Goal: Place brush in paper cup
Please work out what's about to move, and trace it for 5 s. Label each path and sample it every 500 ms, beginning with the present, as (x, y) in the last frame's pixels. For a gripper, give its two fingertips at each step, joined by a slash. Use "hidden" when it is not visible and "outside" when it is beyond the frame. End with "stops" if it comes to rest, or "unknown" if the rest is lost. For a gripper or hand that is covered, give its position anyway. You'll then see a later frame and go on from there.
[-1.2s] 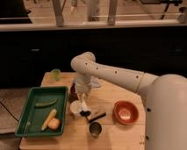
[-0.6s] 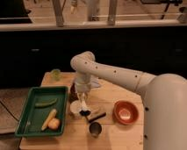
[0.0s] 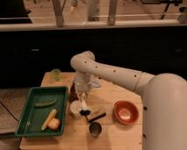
white dish brush with black bristles: (84, 105) (83, 105) (81, 107) (79, 108) (77, 109) (77, 110) (79, 111) stops
robot's right gripper: (84, 104)/(82, 104) (83, 104)/(81, 104) (81, 105)/(79, 105) (79, 107)/(77, 107) (80, 107)/(74, 108) (86, 107)/(66, 108) (87, 106)/(65, 107) (87, 105)/(65, 106) stops

